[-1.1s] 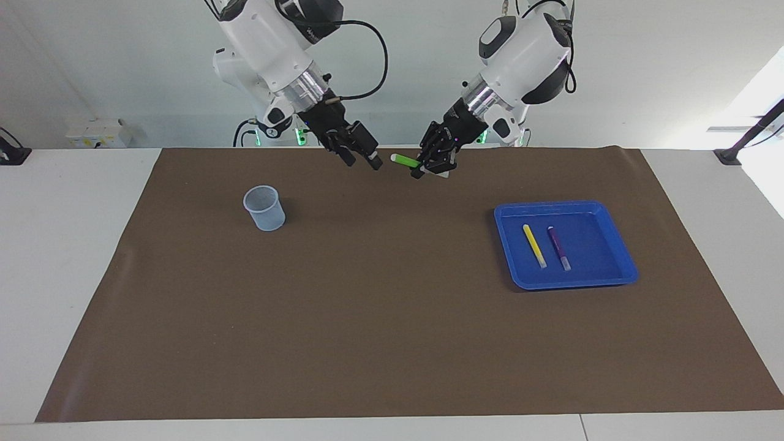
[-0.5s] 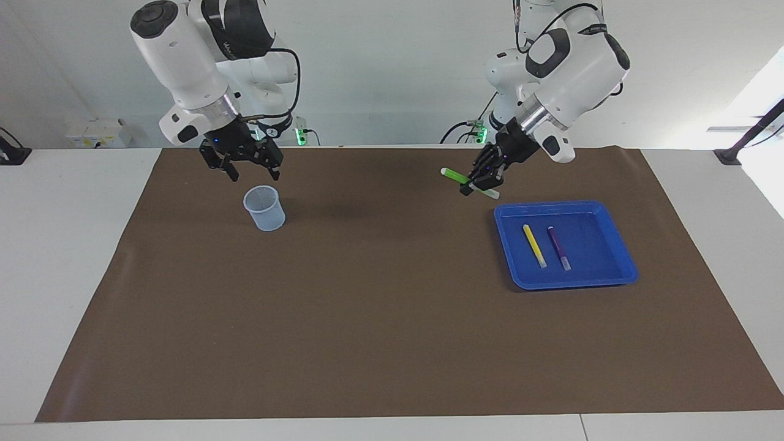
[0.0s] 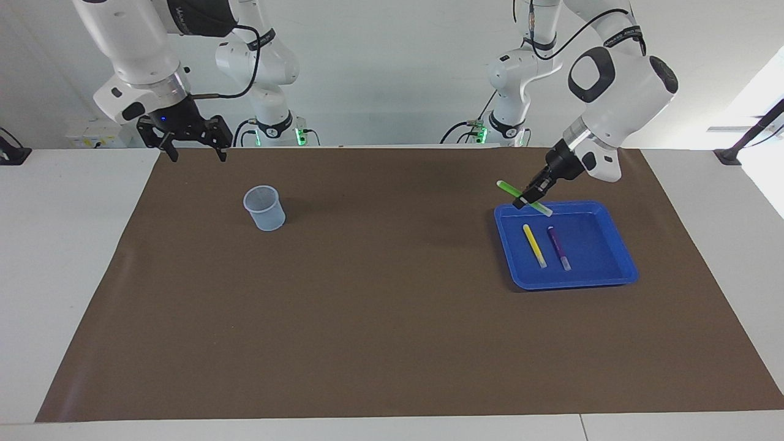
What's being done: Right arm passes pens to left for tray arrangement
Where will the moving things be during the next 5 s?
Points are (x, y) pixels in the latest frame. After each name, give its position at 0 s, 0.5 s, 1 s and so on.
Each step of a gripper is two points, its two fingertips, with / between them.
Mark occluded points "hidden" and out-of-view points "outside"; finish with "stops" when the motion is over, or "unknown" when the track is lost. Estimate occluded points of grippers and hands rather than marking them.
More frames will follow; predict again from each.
green pen: (524, 198) (580, 225) (589, 237) (586, 240) stops
robot's left gripper: (531, 210)/(533, 207) (574, 229)/(579, 228) (583, 243)/(589, 242) (580, 244)/(586, 243) (578, 240)/(586, 238) (574, 240)/(602, 235) (576, 240)/(607, 235) (558, 224)/(594, 221) (561, 178)/(600, 175) (559, 151)/(599, 150) (548, 165)/(587, 165)
robot's right gripper: (169, 153)/(215, 154) (163, 156)/(208, 157) (166, 156)/(212, 157) (168, 157)/(214, 157) (153, 158)/(197, 160) (149, 157)/(193, 160) stops

